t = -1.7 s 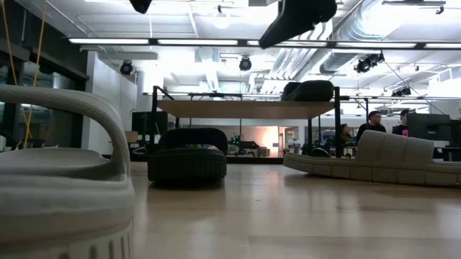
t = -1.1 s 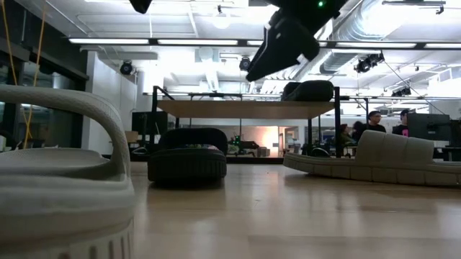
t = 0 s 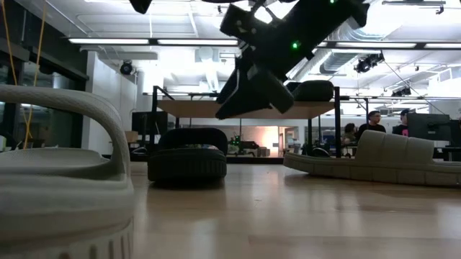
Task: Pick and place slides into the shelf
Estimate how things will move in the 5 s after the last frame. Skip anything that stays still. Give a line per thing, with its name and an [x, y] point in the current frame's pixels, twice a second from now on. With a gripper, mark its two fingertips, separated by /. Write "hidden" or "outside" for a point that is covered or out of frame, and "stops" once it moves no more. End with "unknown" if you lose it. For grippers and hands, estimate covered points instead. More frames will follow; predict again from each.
black slide sandal: [188, 157] [188, 157] [188, 157] [194, 157] [199, 157] [208, 154] [209, 149] [212, 126] [214, 98] [224, 82] [236, 73]
robot's right gripper: [216, 118]/[217, 103] [213, 131]/[213, 114] [206, 133]/[208, 116] [206, 151]/[209, 133] [207, 148]/[210, 136] [207, 144]/[207, 144] [206, 139]/[206, 139] [204, 117]/[204, 117] [213, 89]/[213, 89] [223, 71]/[223, 71] [243, 54]/[243, 54]

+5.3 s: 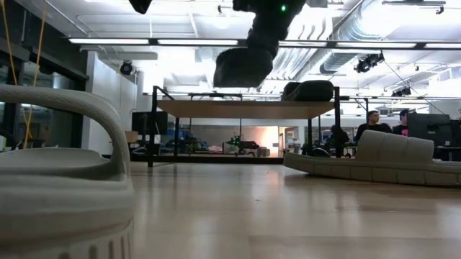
black slide sandal: [243, 68] [245, 69] [247, 70] [249, 71] [254, 77] [259, 74] [269, 51] [272, 48] [268, 55] [264, 64] [262, 76]
robot's right gripper: [248, 61]/[248, 61] [251, 63]/[251, 63] [254, 63]/[254, 63] [257, 68]/[257, 68] [261, 74]/[261, 74] [263, 73]/[263, 73] [276, 47]/[276, 47] [278, 51]/[278, 51] [275, 51]/[275, 51] [266, 70]/[266, 70] [266, 75]/[266, 75]

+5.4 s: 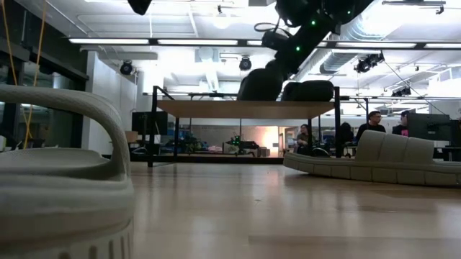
robot's right gripper: [266, 87]/[266, 87] [269, 91]/[269, 91] [272, 93]/[272, 93] [274, 95]/[274, 94] [275, 97]/[278, 92] [273, 95]/[275, 90] [269, 76]/[272, 73] [255, 60]/[256, 61] [248, 56]/[248, 56] [233, 70]/[233, 70] [236, 87]/[236, 87]

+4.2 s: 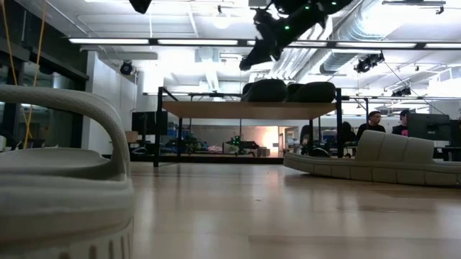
black slide sandal: [264, 91] [265, 91] [266, 91] [272, 92] [280, 92] stops
black slide sandal: [311, 93] [312, 93] [312, 93] [317, 93] [323, 94] stops
wooden shelf with black frame: [249, 118] [250, 118] [250, 118] [255, 118] [262, 119] stops
robot's left gripper: outside outside outside outside outside outside outside [172, 6]/[172, 6] [166, 16]/[166, 16] [162, 16]/[161, 16] outside
robot's right gripper: [242, 66]/[242, 66] [234, 81]/[234, 81] [239, 90]/[239, 90] [248, 95]/[248, 95] [259, 90]/[259, 90] [250, 82]/[250, 82] [239, 75]/[239, 75] [243, 72]/[243, 72] [257, 73]/[257, 73] [256, 65]/[256, 65] [263, 63]/[263, 63]

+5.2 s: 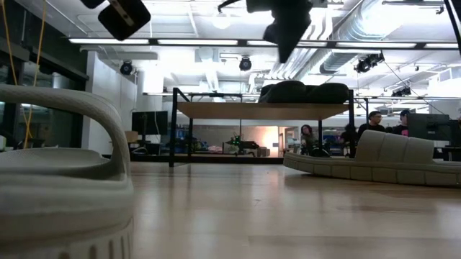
beige slide sandal: [380, 163] [380, 163] [380, 163] [380, 163] [380, 163] [380, 163] [380, 163] [380, 163] [378, 163] [372, 160] [363, 160]
robot's right gripper: [284, 63]/[284, 63] [319, 44]/[311, 48] [361, 60]/[349, 60] [400, 85]/[387, 84] [413, 95]/[400, 91] [427, 119]/[412, 113] [437, 136]/[420, 128] [442, 159]/[425, 149] [429, 152]/[415, 141] [415, 151]/[403, 141] [389, 147]/[382, 136]

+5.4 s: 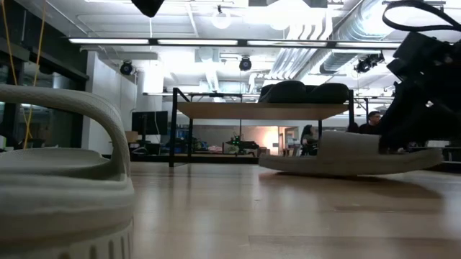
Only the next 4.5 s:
beige slide sandal: [350, 158] [343, 150] [323, 132] [297, 103] [285, 85] [272, 75] [259, 69] [248, 64] [241, 55] [236, 50]
robot's left gripper: outside outside outside outside outside [192, 14]/[192, 14] [205, 3]/[205, 3] outside outside outside
robot's right gripper: [374, 145]/[370, 138] [363, 134]/[363, 134] [332, 103]/[331, 103] [312, 73]/[312, 73] [302, 58]/[302, 58] [282, 38]/[282, 38] [272, 43]/[272, 43] [261, 39]/[261, 39] [261, 26]/[261, 26] [240, 28]/[240, 28]

